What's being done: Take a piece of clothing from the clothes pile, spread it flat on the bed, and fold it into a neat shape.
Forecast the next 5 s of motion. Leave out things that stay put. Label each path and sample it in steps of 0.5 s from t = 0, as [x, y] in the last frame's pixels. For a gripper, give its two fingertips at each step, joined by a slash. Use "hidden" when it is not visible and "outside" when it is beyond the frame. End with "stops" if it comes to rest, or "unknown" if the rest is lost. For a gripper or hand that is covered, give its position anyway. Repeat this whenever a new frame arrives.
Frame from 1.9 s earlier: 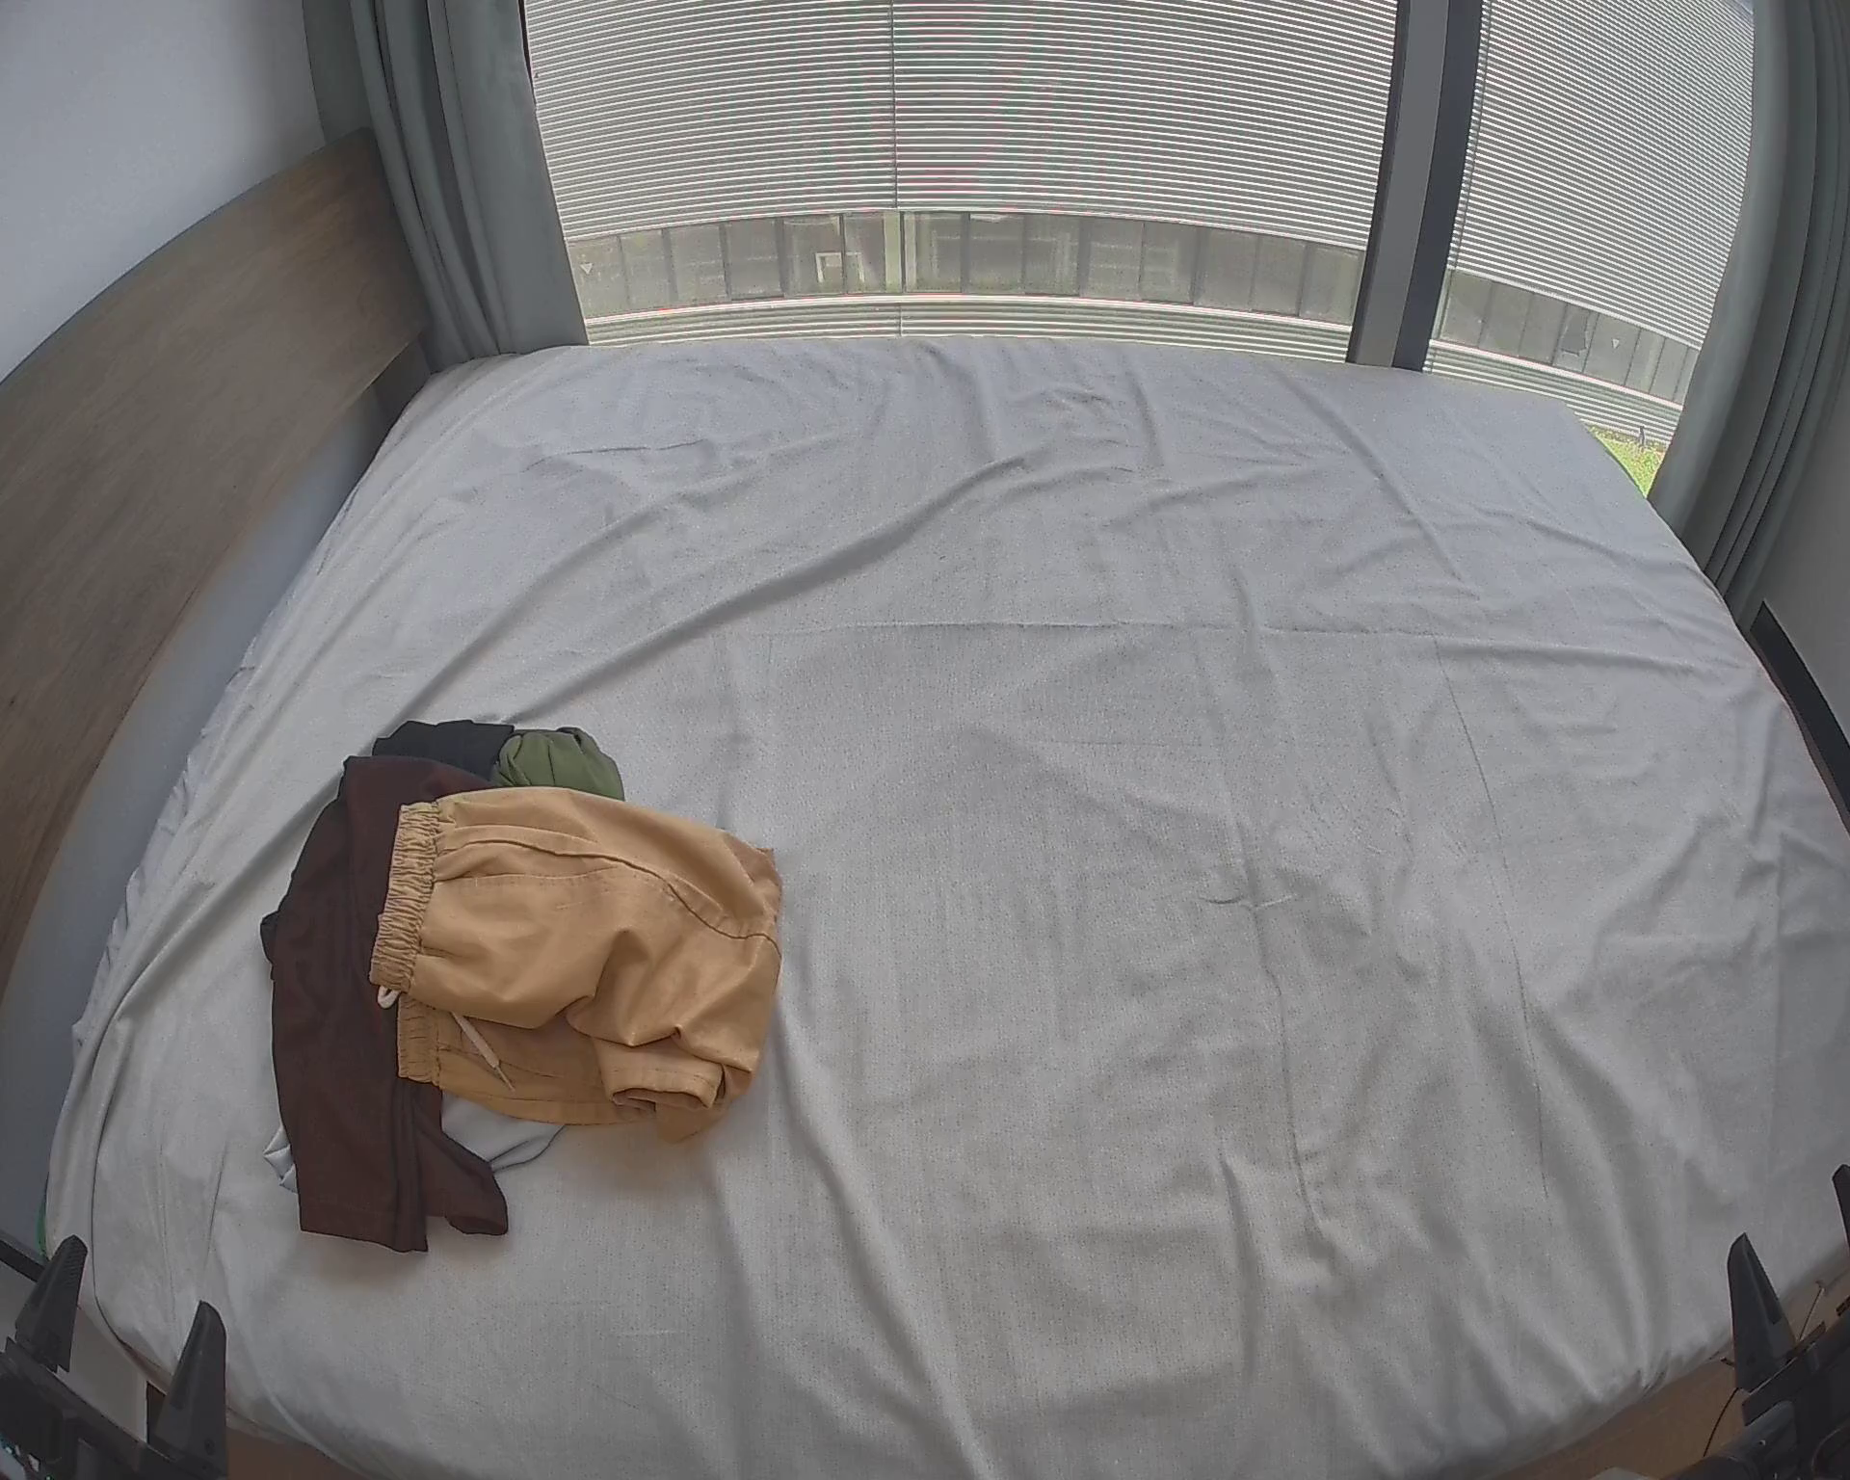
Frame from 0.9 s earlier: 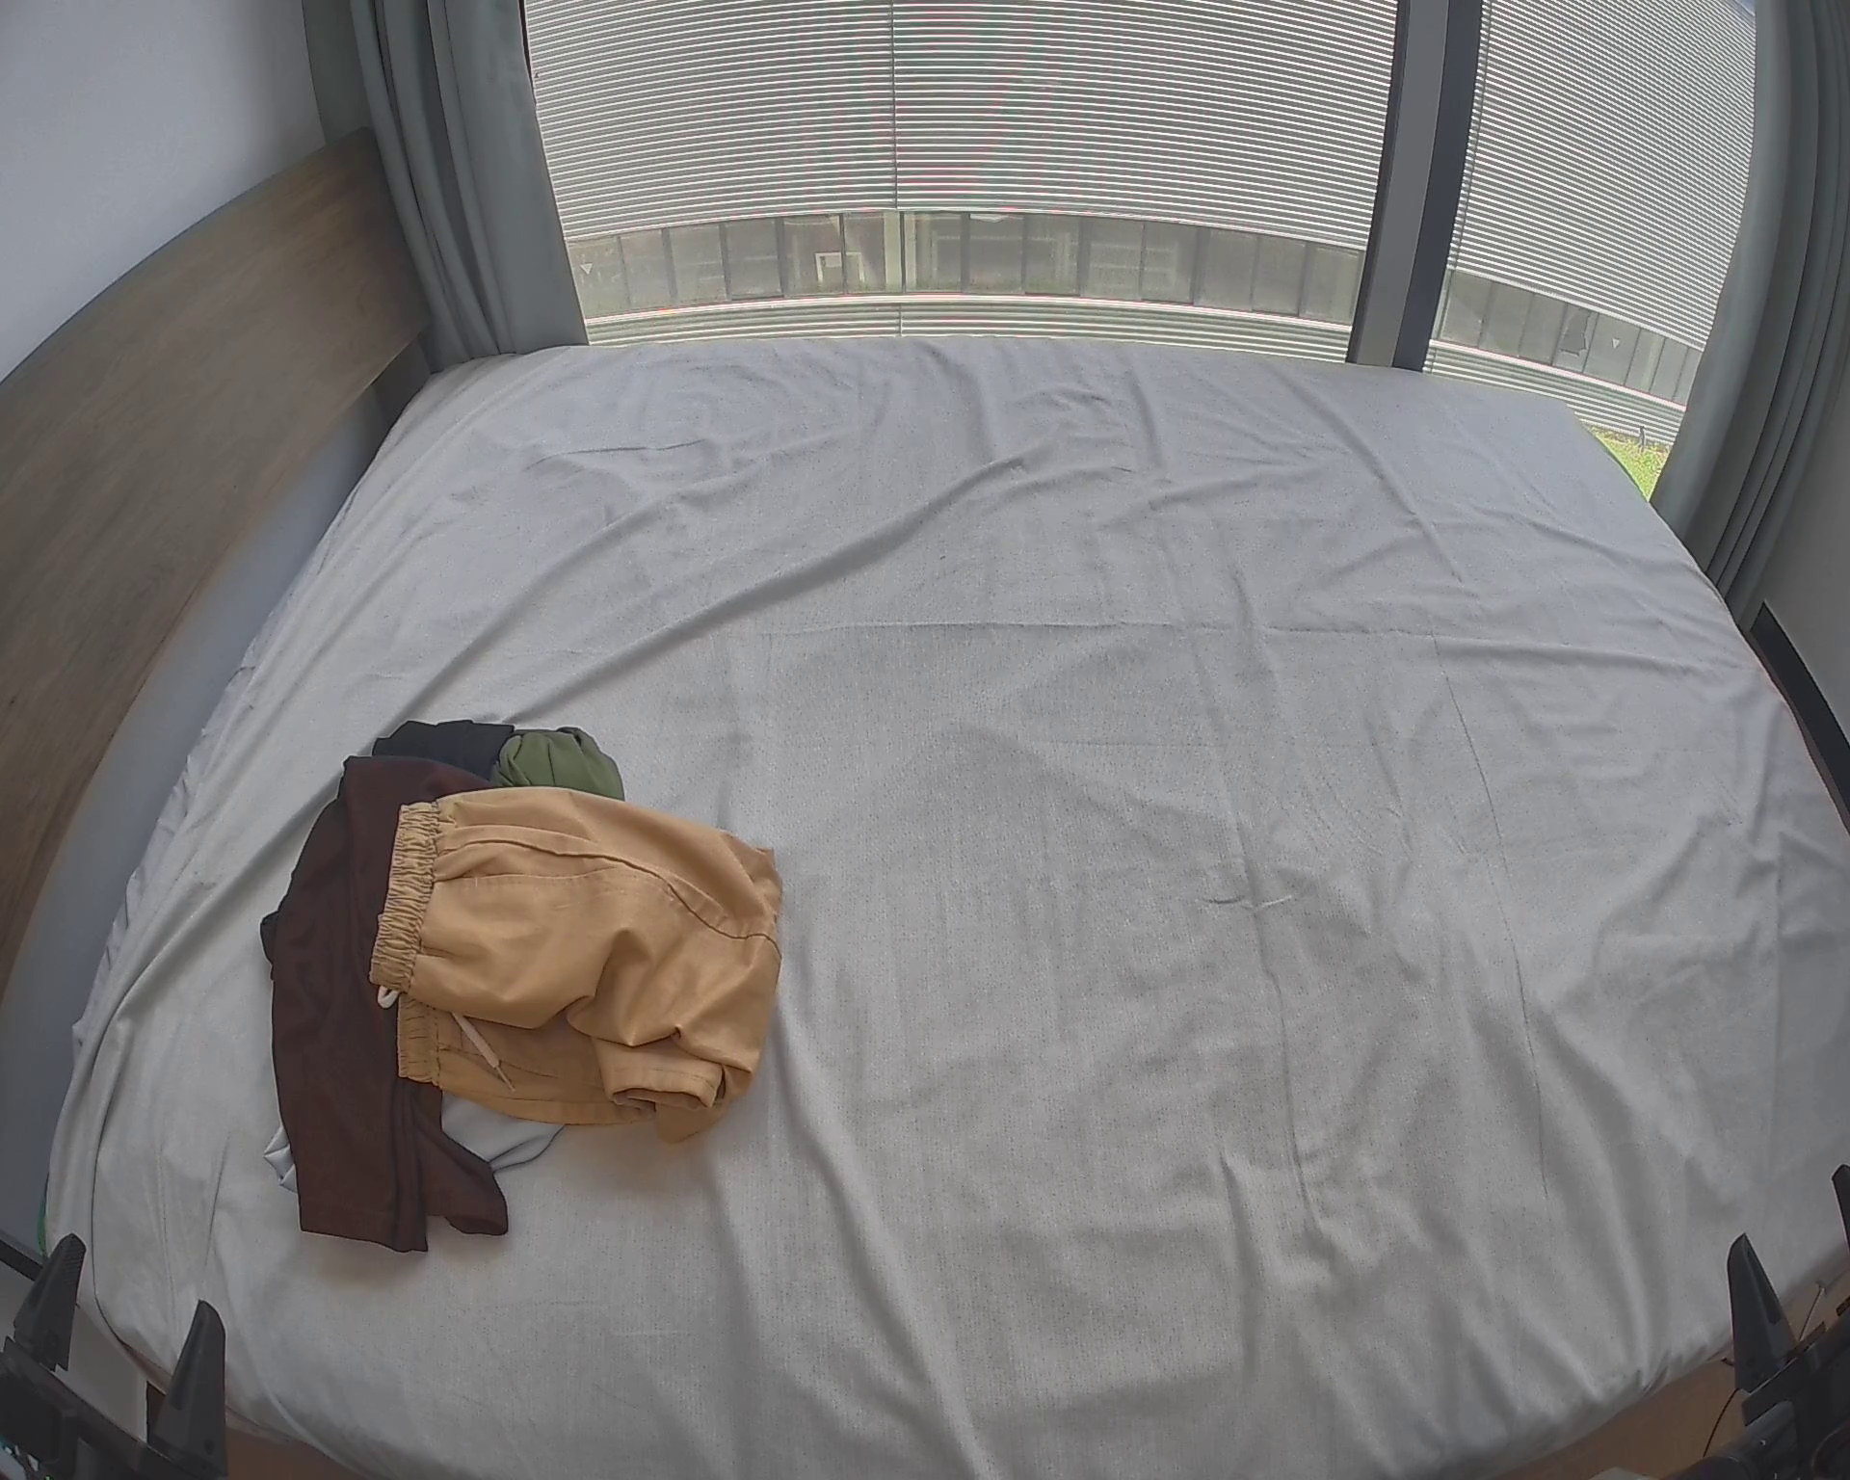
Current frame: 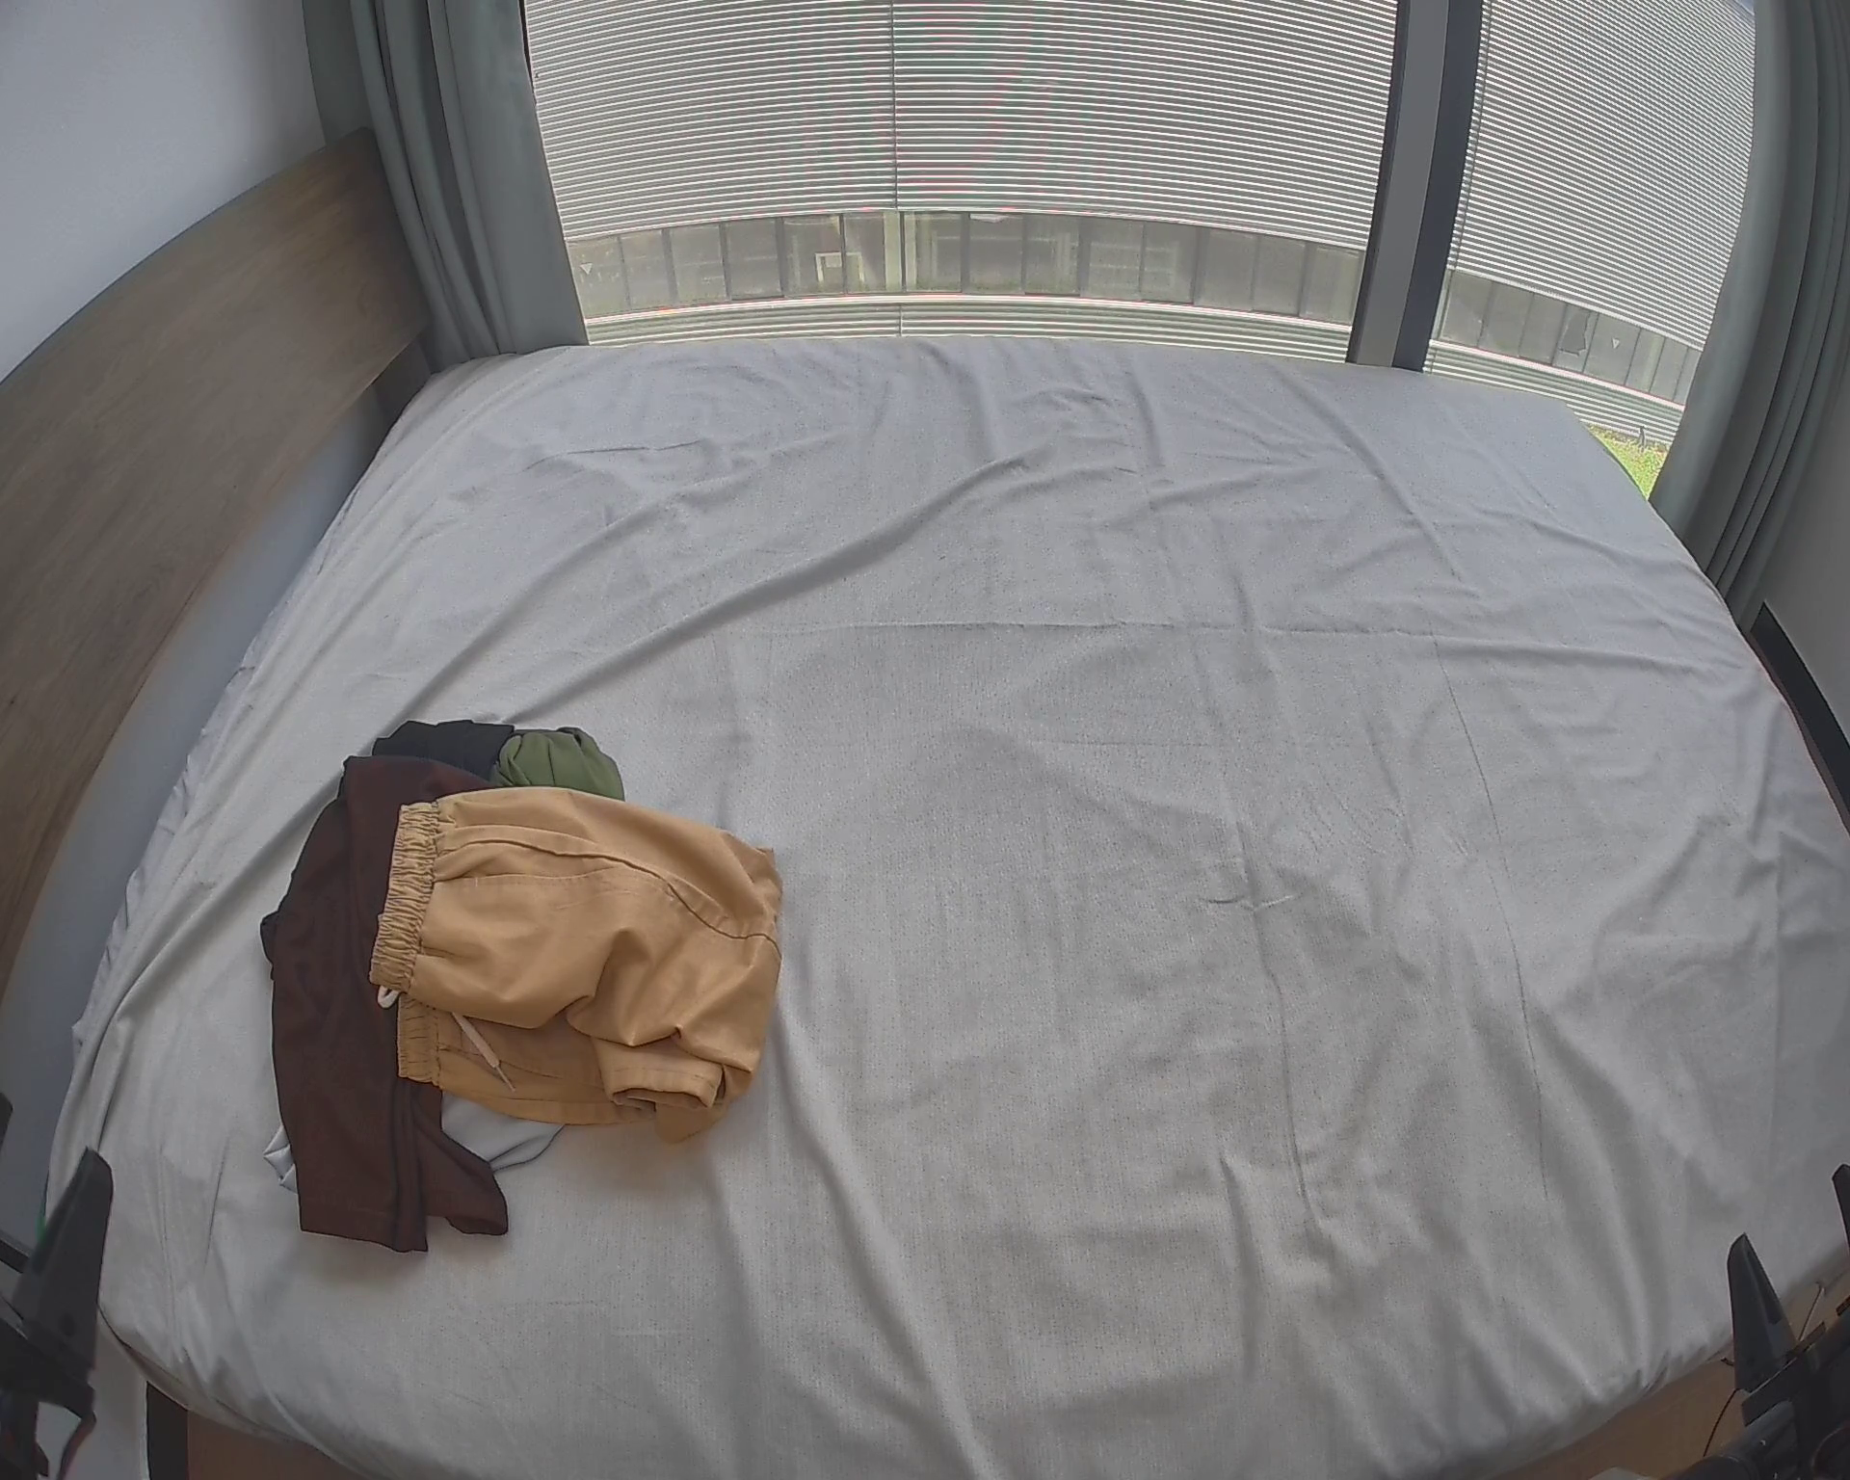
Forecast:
robot's left gripper: [5, 1096]/[96, 1157] [52, 751]/[125, 734] [206, 745]/[295, 714] [274, 847]/[354, 807] [297, 872]/[375, 830] [335, 905]/[403, 845] [372, 897]/[438, 839] [427, 878]/[492, 815] [445, 874]/[506, 818] [479, 847]/[484, 843] [524, 779]/[528, 776]

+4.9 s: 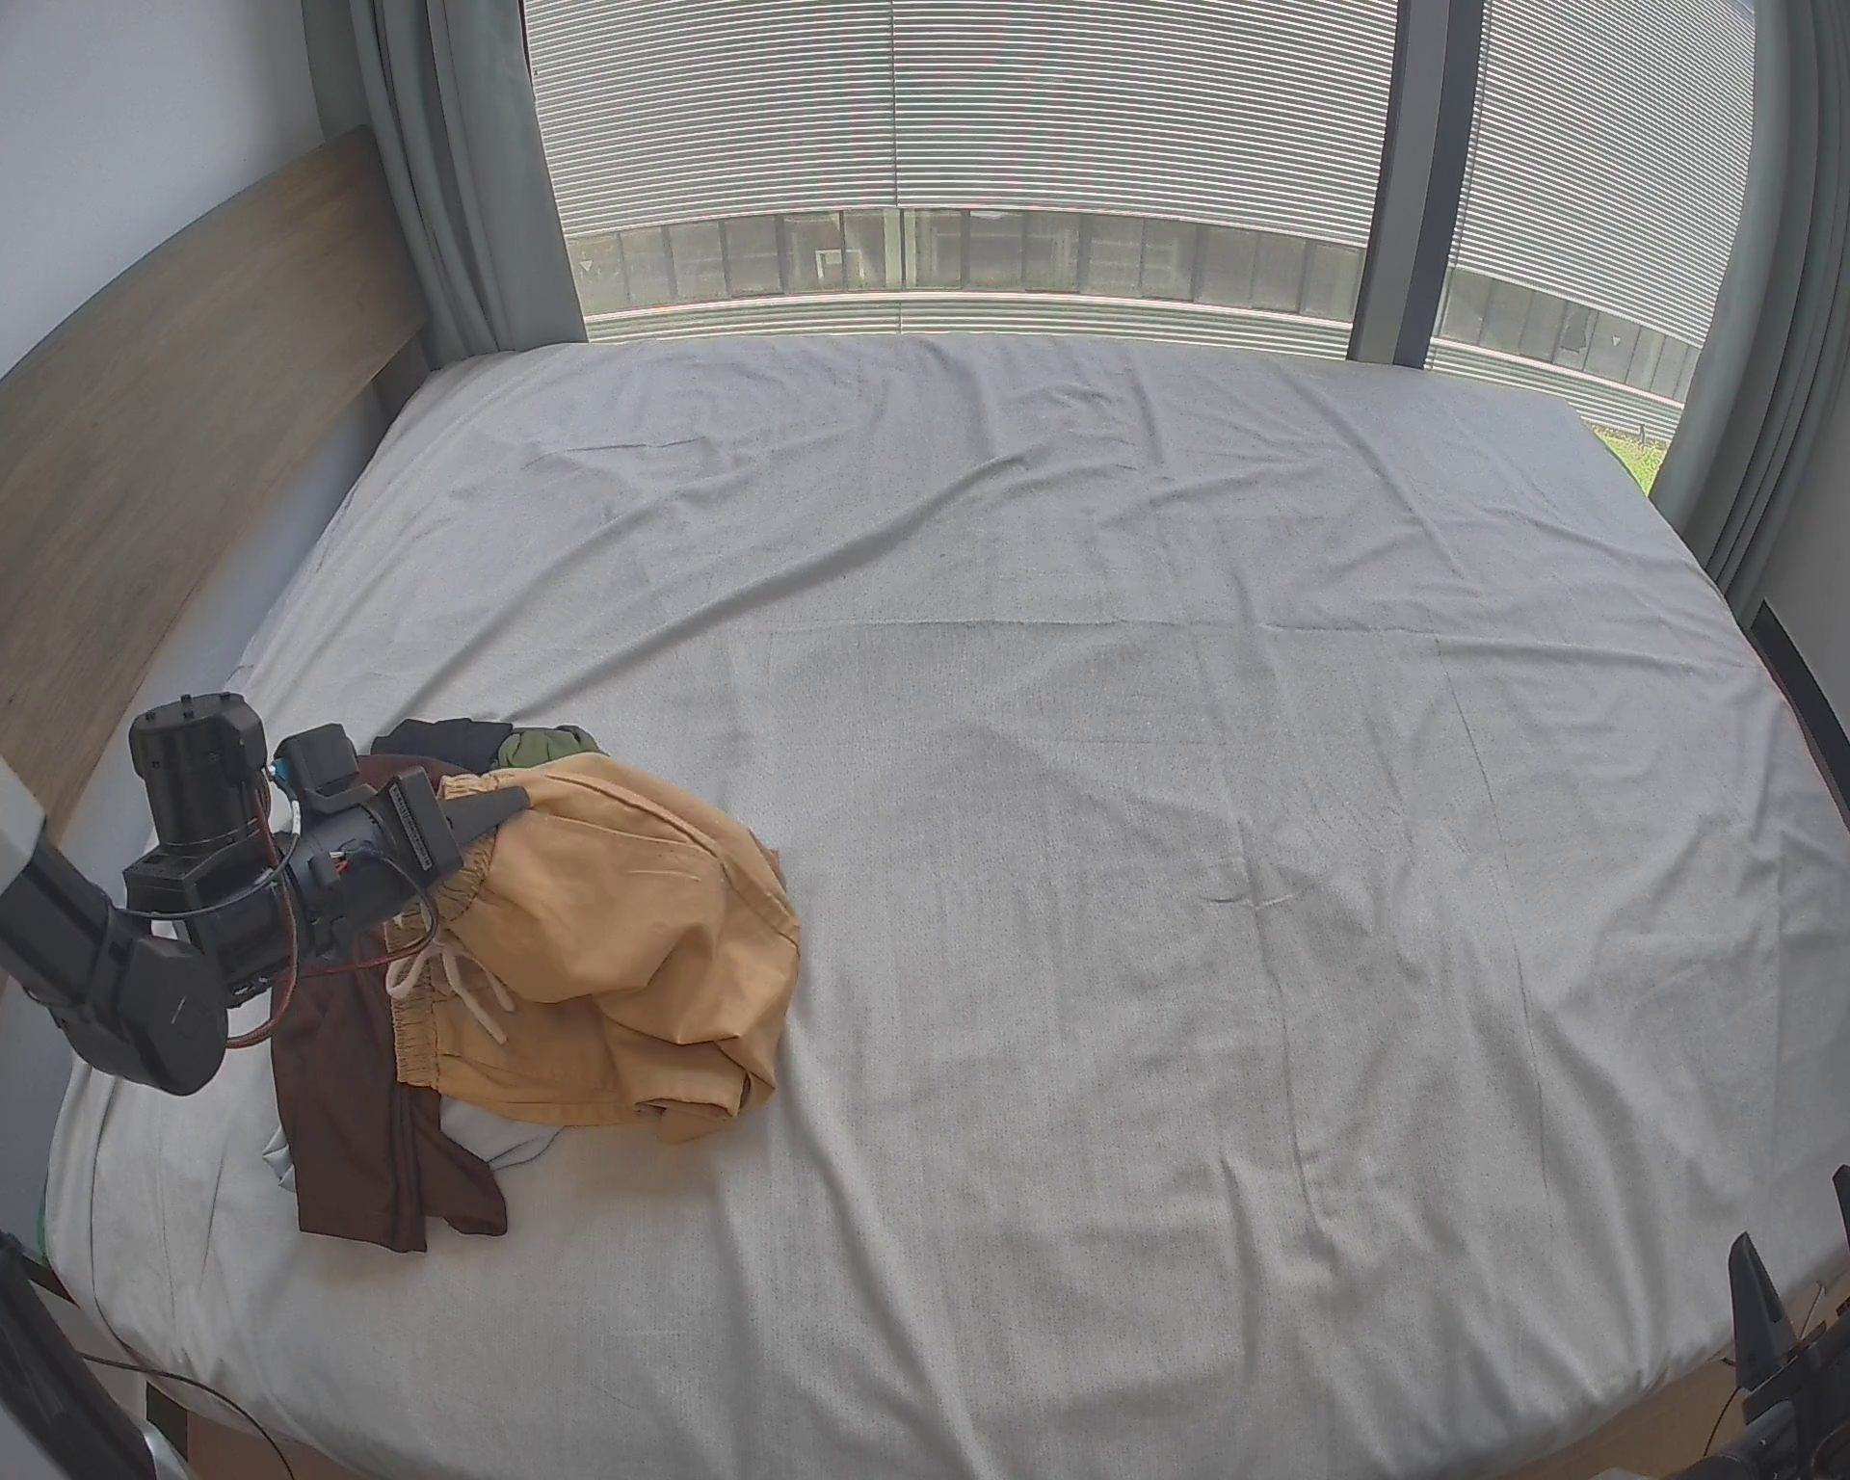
tan drawstring shorts: [596, 942] [610, 933] [671, 926] [708, 934] [835, 906] [961, 869] [982, 846] [1001, 848] [1004, 811] [1003, 788] [1000, 809]
robot's left gripper: [513, 799]/[518, 795] [594, 704]/[599, 702] [696, 649]/[702, 646] [762, 685]/[769, 686] [865, 600]/[871, 598] [981, 466]/[987, 461] [1024, 428]/[1031, 424] [1014, 438]/[1020, 435] [987, 260]/[992, 253] [1025, 342]/[1030, 336] [1030, 400]/[1035, 396]
robot's right gripper: [1750, 1228]/[1844, 1165] [1751, 1227]/[1844, 1165] [1750, 1228]/[1844, 1164] [1750, 1228]/[1844, 1165] [1750, 1228]/[1844, 1165] [1750, 1228]/[1844, 1165] [1750, 1228]/[1844, 1165] [1750, 1228]/[1845, 1164] [1750, 1228]/[1845, 1164] [1751, 1227]/[1845, 1165] [1835, 1153]/outside

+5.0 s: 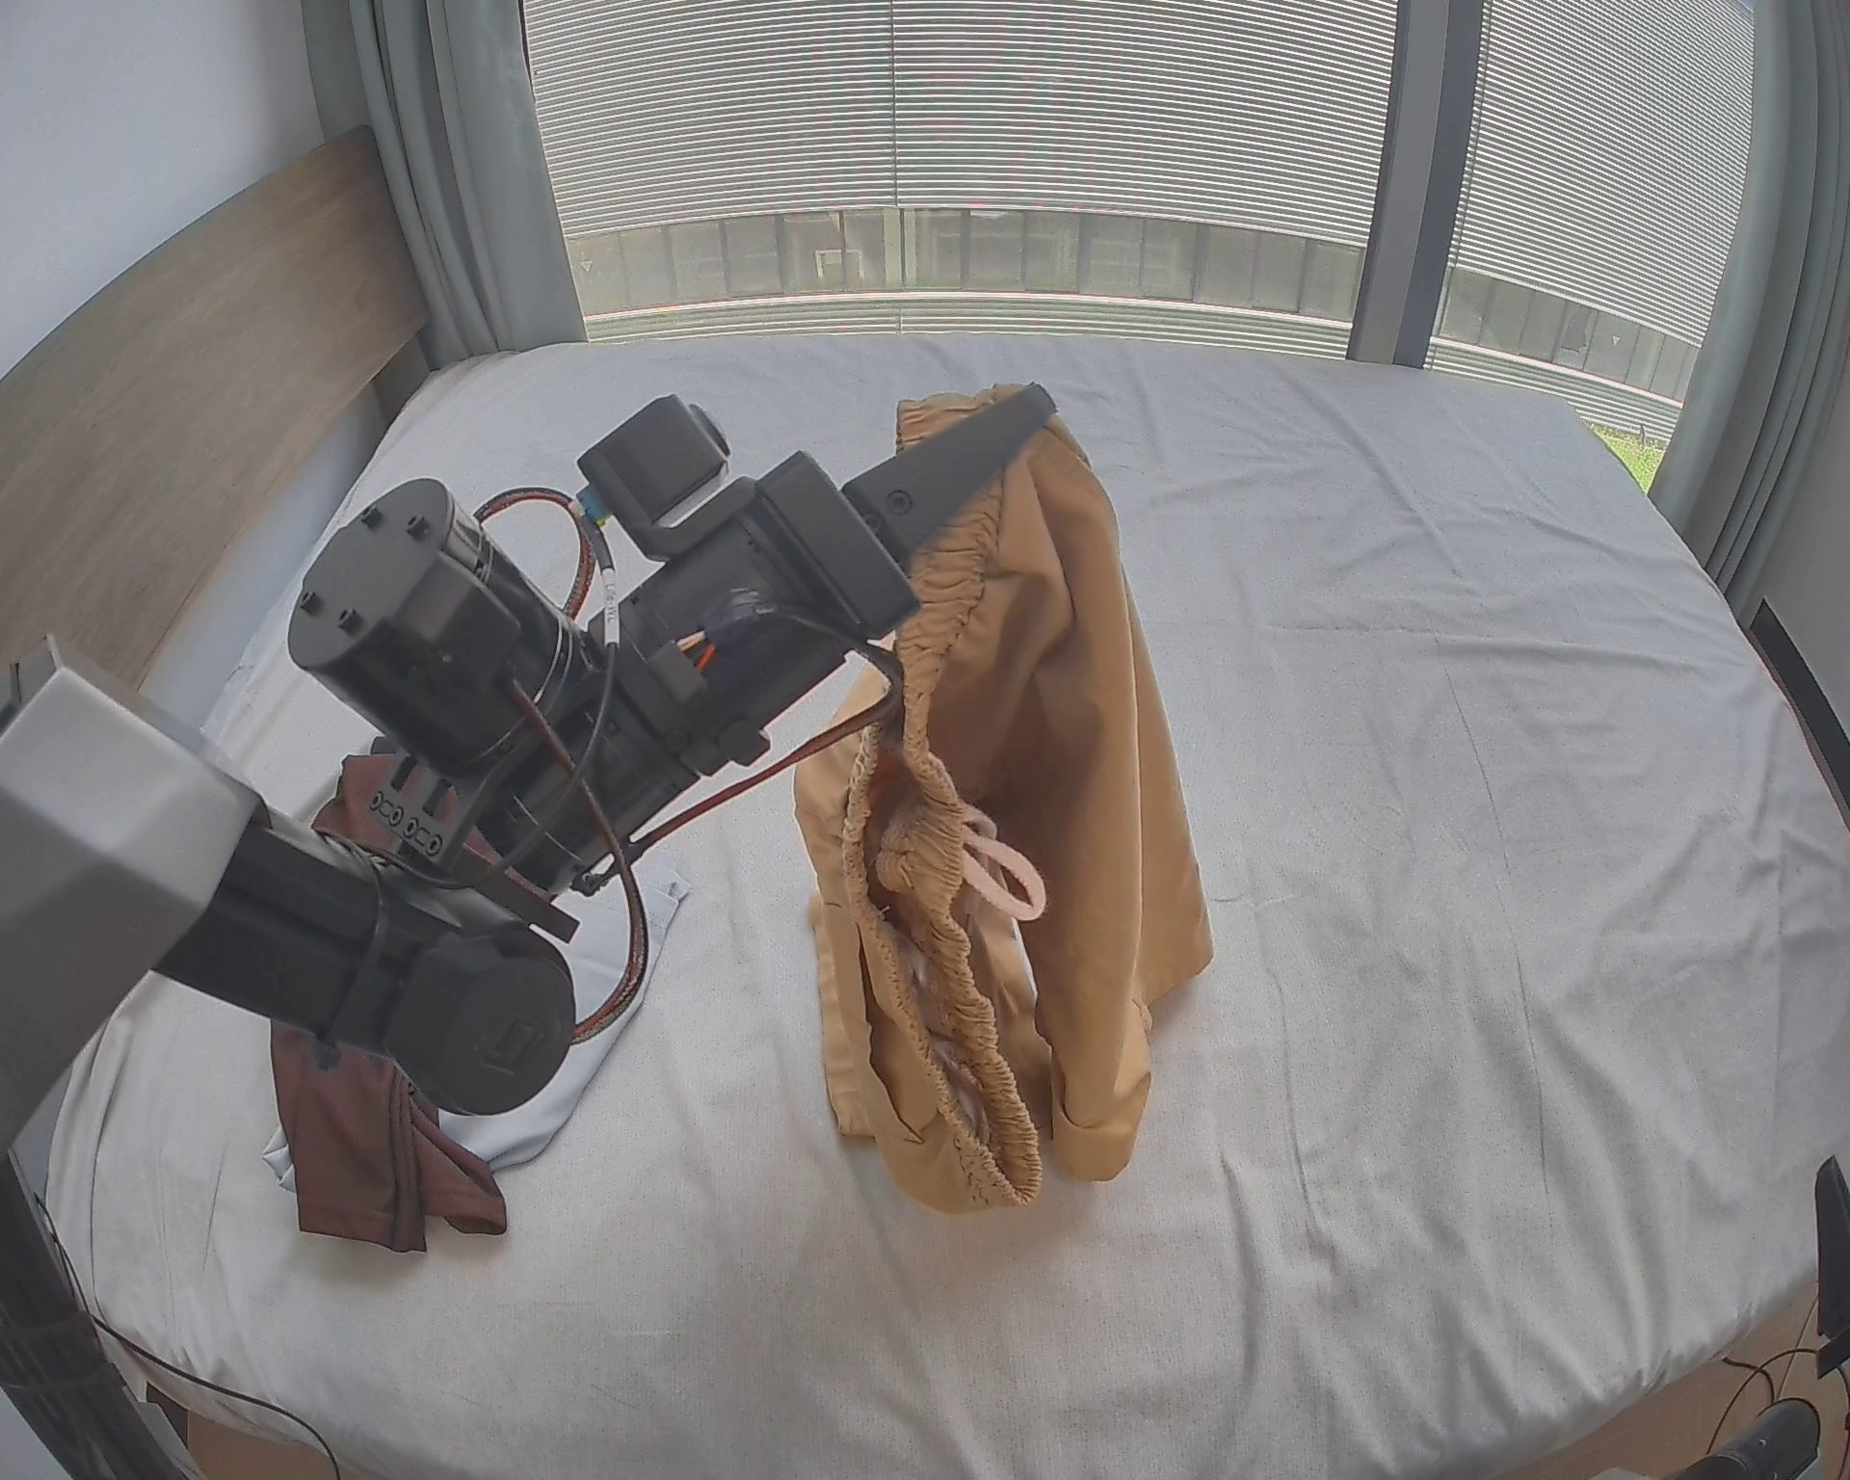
tan drawstring shorts: [1000, 809] [998, 824] [997, 827] [990, 827] [989, 830] [982, 838] [971, 847] [970, 845] [968, 844] [966, 850] [957, 887]
robot's left gripper: [1030, 400]/[1035, 396] [1035, 435]/[1041, 432] [1033, 438]/[1039, 434] [1011, 433]/[1017, 429] [1000, 437]/[1006, 434] [994, 474]/[1000, 471] [968, 484]/[973, 482] [965, 480]/[970, 478] [960, 479]/[965, 476] [948, 481]/[953, 479] [899, 552]/[904, 549]
robot's right gripper: [1835, 1153]/outside [1816, 994]/[1848, 989] [1661, 870]/[1704, 917] [1464, 865]/[1526, 928] [1321, 897]/[1394, 959] [1214, 926]/[1290, 991] [1141, 952]/[1218, 1016] [1100, 966]/[1175, 1031] [1065, 963]/[1145, 1025] [1117, 998]/[1122, 1001] [1203, 950]/[1208, 954]

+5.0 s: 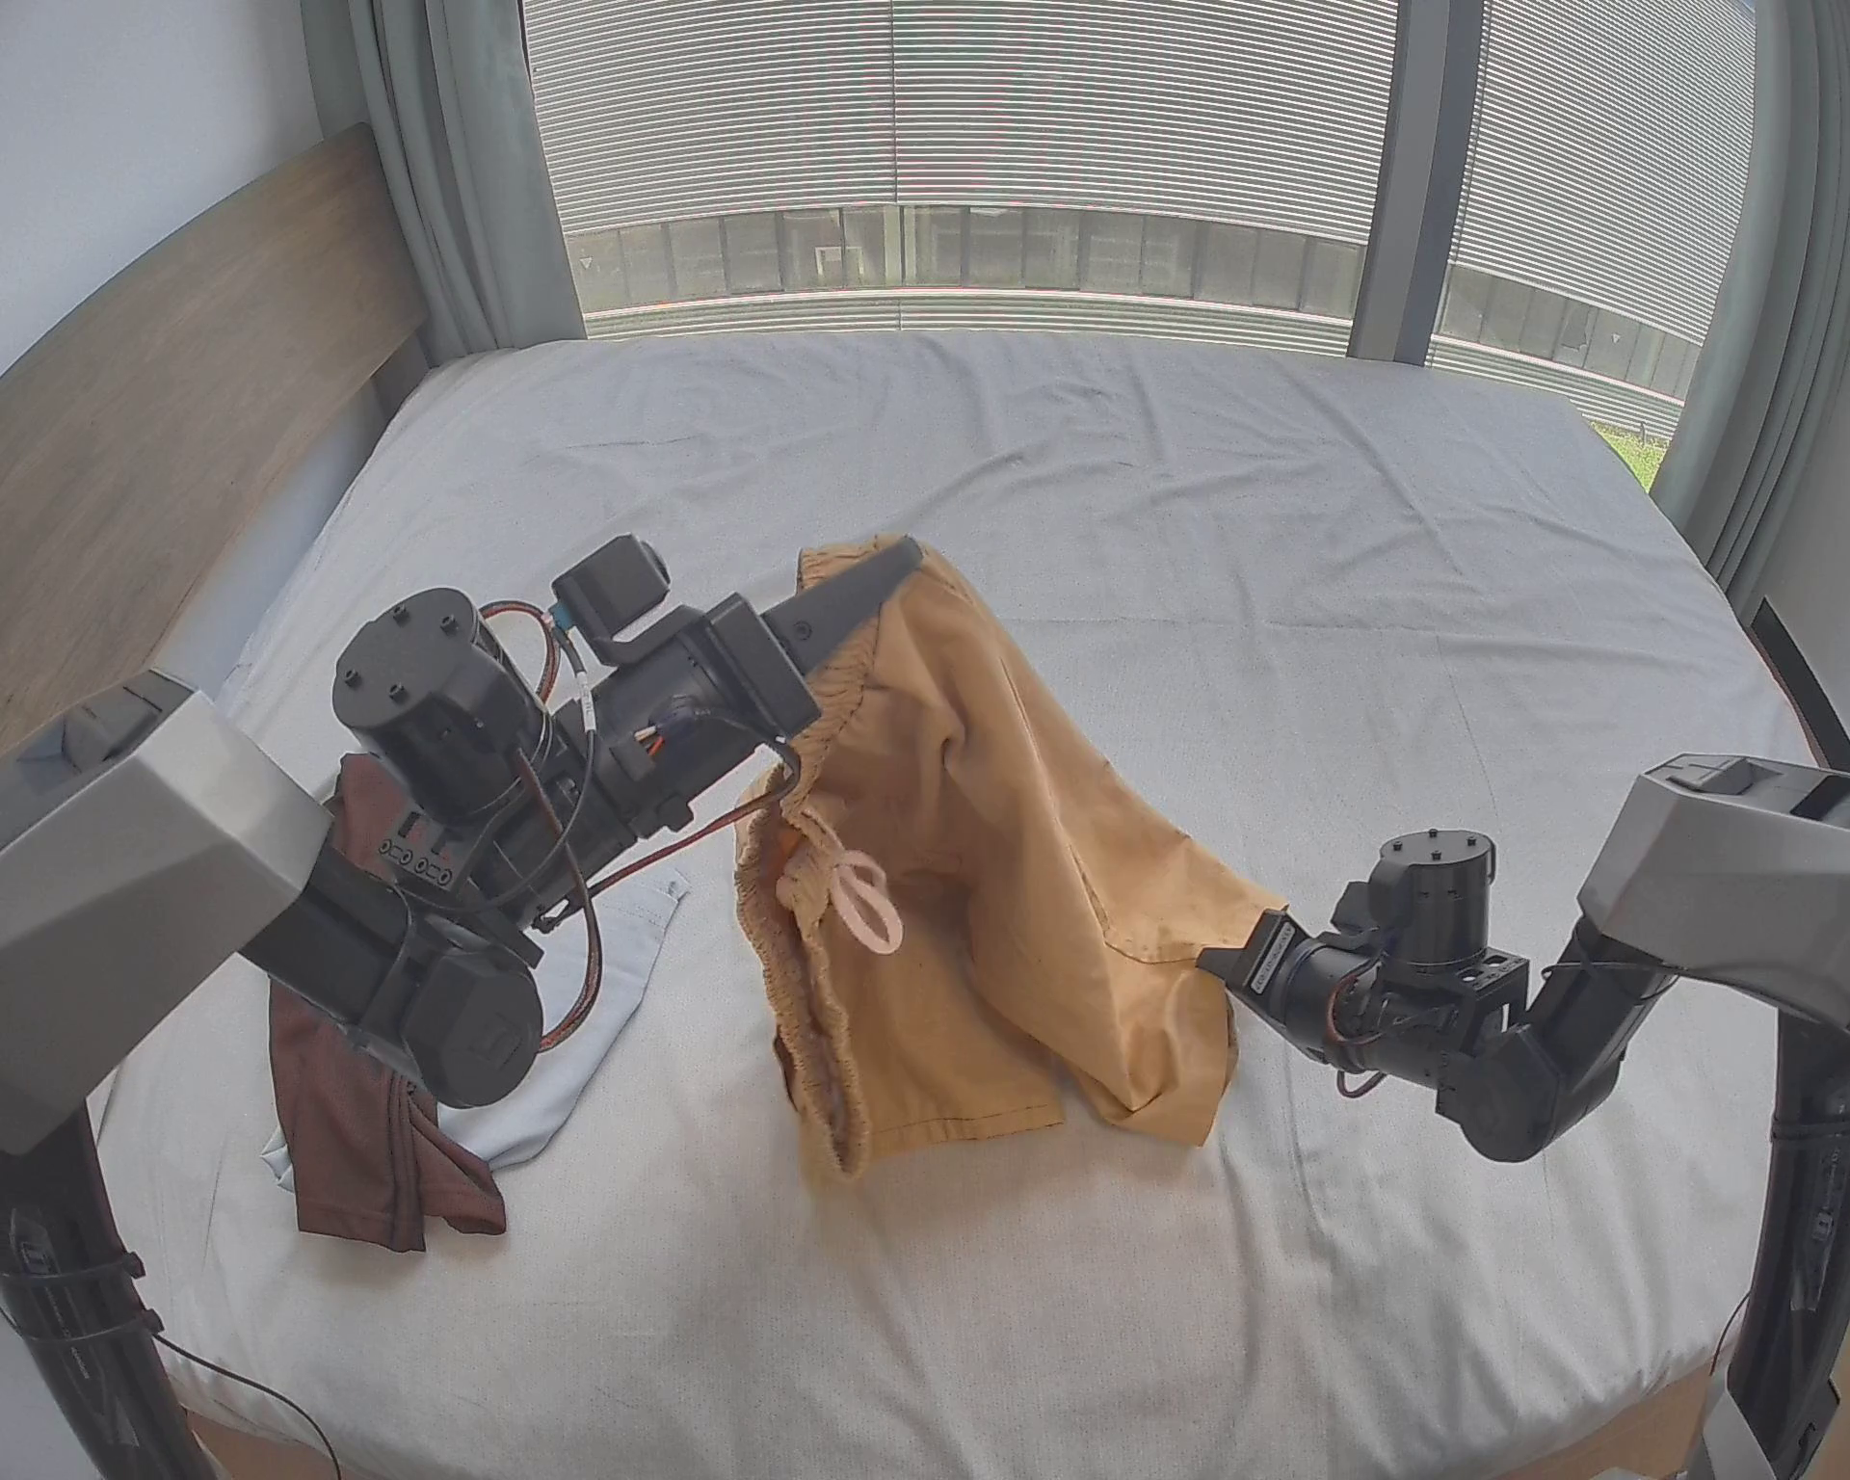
tan drawstring shorts: [957, 887] [919, 940] [919, 945] [919, 942] [919, 942] [919, 942] [919, 942] [921, 935] [944, 901] [971, 861] [981, 845]
robot's left gripper: [899, 552]/[904, 549] [834, 697]/[838, 696] [829, 707]/[834, 706] [834, 700]/[838, 699] [834, 697]/[839, 696] [835, 697]/[839, 697] [837, 698]/[842, 697] [839, 694]/[844, 693] [839, 630]/[844, 629] [834, 541]/[839, 540] [778, 567]/[782, 566]
robot's right gripper: [1203, 950]/[1208, 954] [1248, 943]/[1252, 947] [1227, 921]/[1304, 973] [1236, 877]/[1314, 930] [1195, 897]/[1275, 945] [1157, 909]/[1241, 951] [1147, 916]/[1230, 956] [1196, 929]/[1199, 930] [1240, 838]/[1243, 840] [1328, 748]/[1330, 750] [1366, 723]/[1368, 724]

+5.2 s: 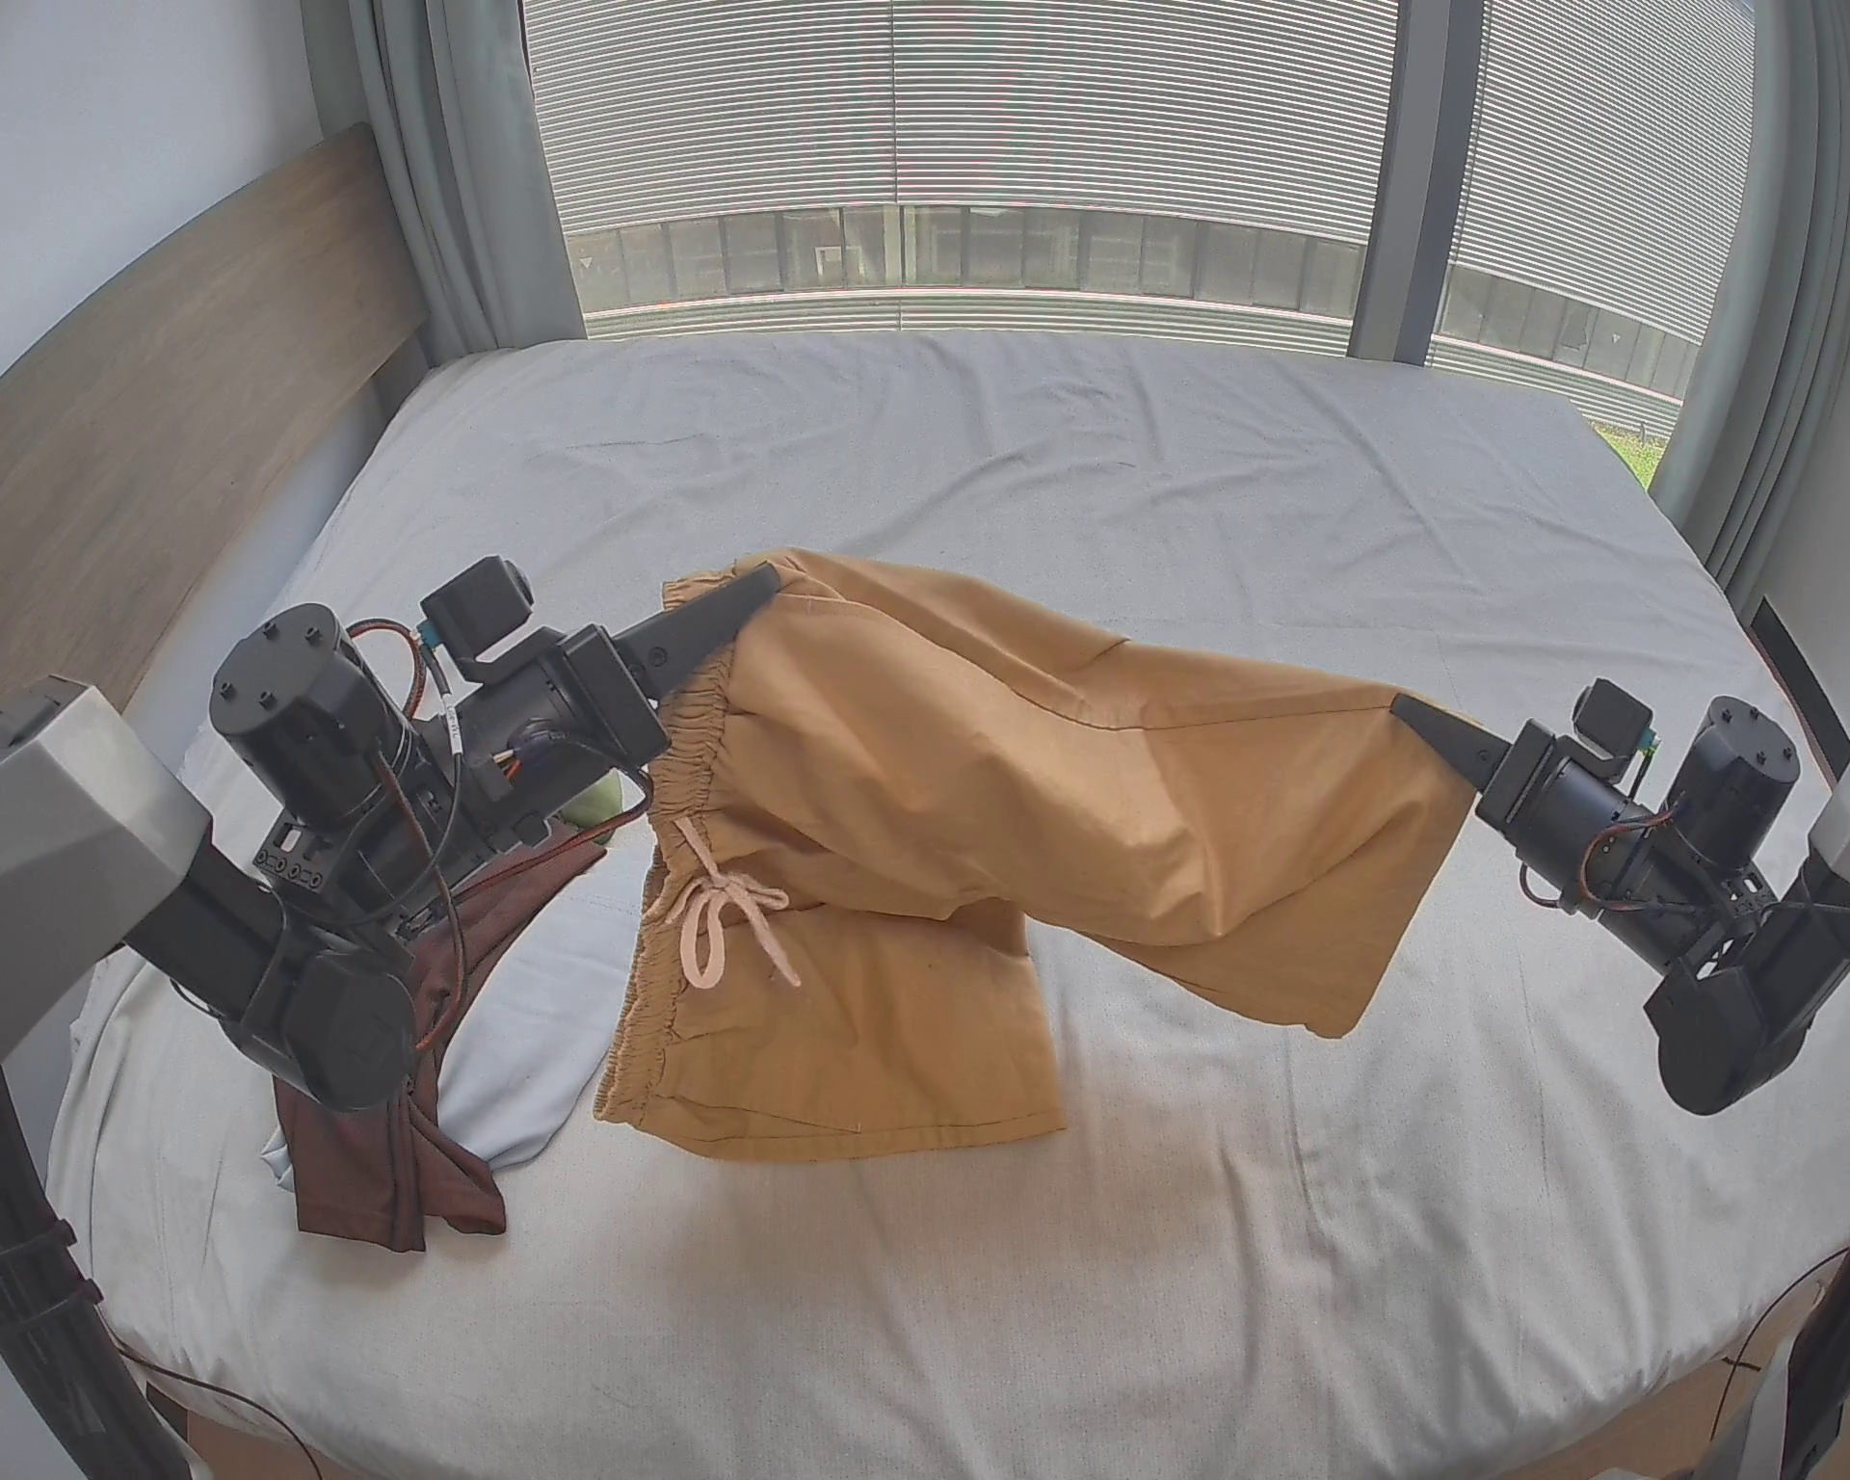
tan drawstring shorts: [983, 841] [1004, 824] [1010, 823] [1011, 825] [1012, 827] [994, 841] [989, 847] [977, 844] [973, 840] [963, 848] [948, 865]
robot's left gripper: [760, 576]/[765, 574] [717, 589]/[721, 588] [700, 618]/[704, 617] [674, 610]/[679, 609] [647, 612]/[651, 611] [654, 624]/[658, 623] [686, 625]/[690, 624] [706, 607]/[710, 606] [710, 592]/[714, 590] [716, 593]/[721, 592] [686, 613]/[754, 584]
robot's right gripper: [1402, 695]/[1403, 697] [1449, 647]/[1450, 649] [1507, 609]/[1508, 611] [1516, 613]/[1517, 615] [1488, 647]/[1489, 649] [1439, 685]/[1441, 687] [1392, 688]/[1393, 689] [1362, 678]/[1364, 680] [1349, 660]/[1350, 661] [1336, 668]/[1337, 669] [1323, 646]/[1360, 673]

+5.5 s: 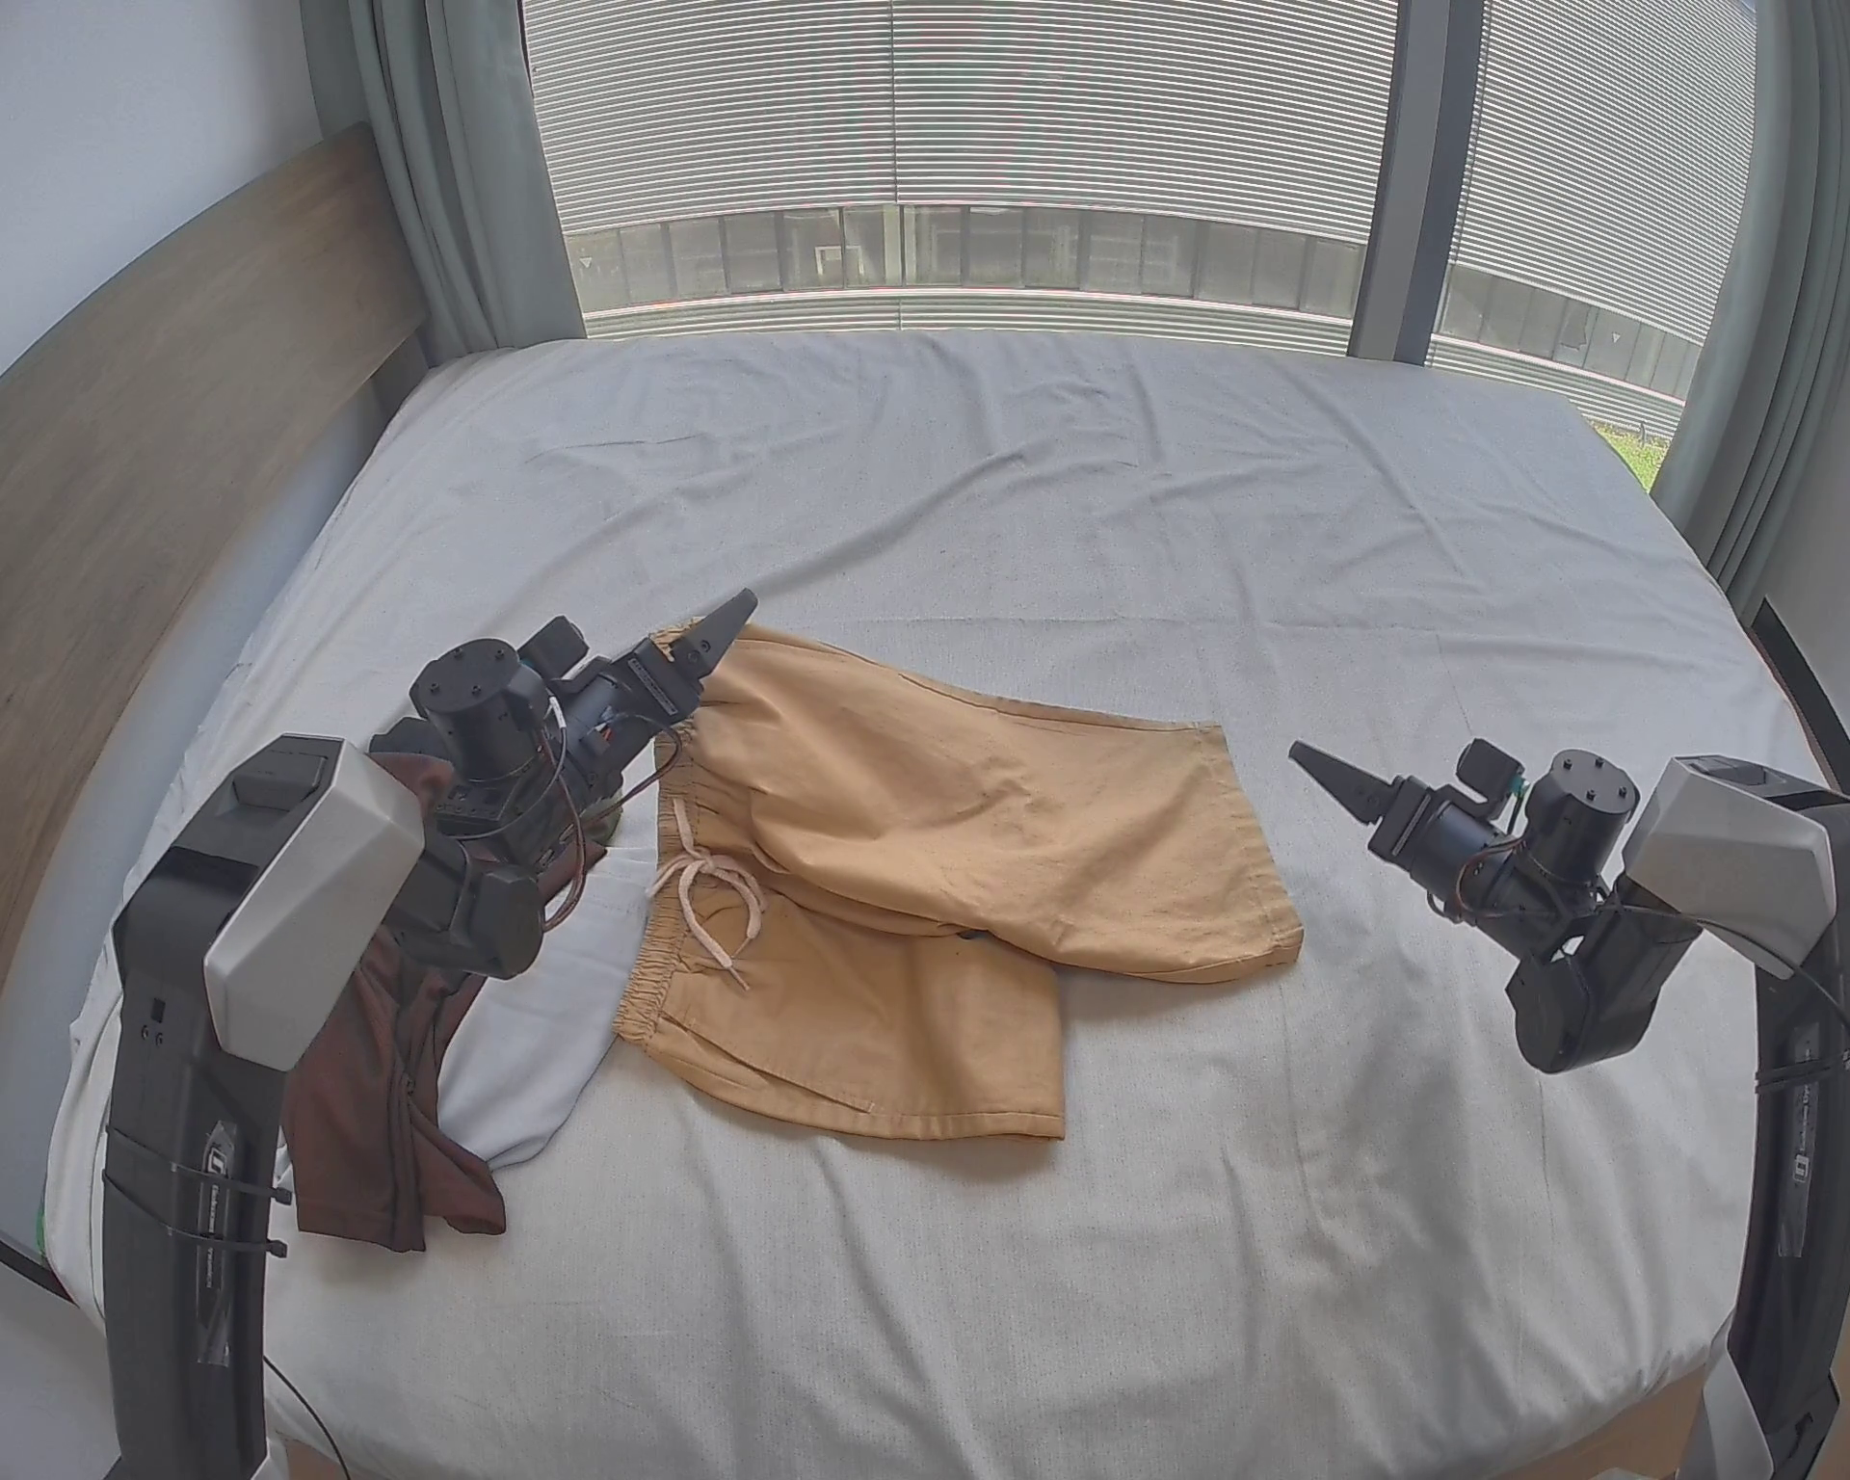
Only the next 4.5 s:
tan drawstring shorts: [934, 882] [936, 905] stops
robot's left gripper: [672, 638]/[742, 599] [609, 696]/[685, 655] [596, 802]/[668, 786] [646, 866]/[729, 882] [656, 880]/[740, 896] stops
robot's right gripper: [1301, 740]/[1350, 765] [1226, 853]/[1286, 862] [1115, 967]/[1183, 964] [1052, 1031]/[1126, 1024] [1030, 1055]/[1105, 1047] [992, 1069]/[1067, 1064] [1033, 1065]/[1037, 1065] [1071, 1101]/[1075, 1101] [1045, 1131]/[1049, 1131] [976, 1007]/[980, 1006]

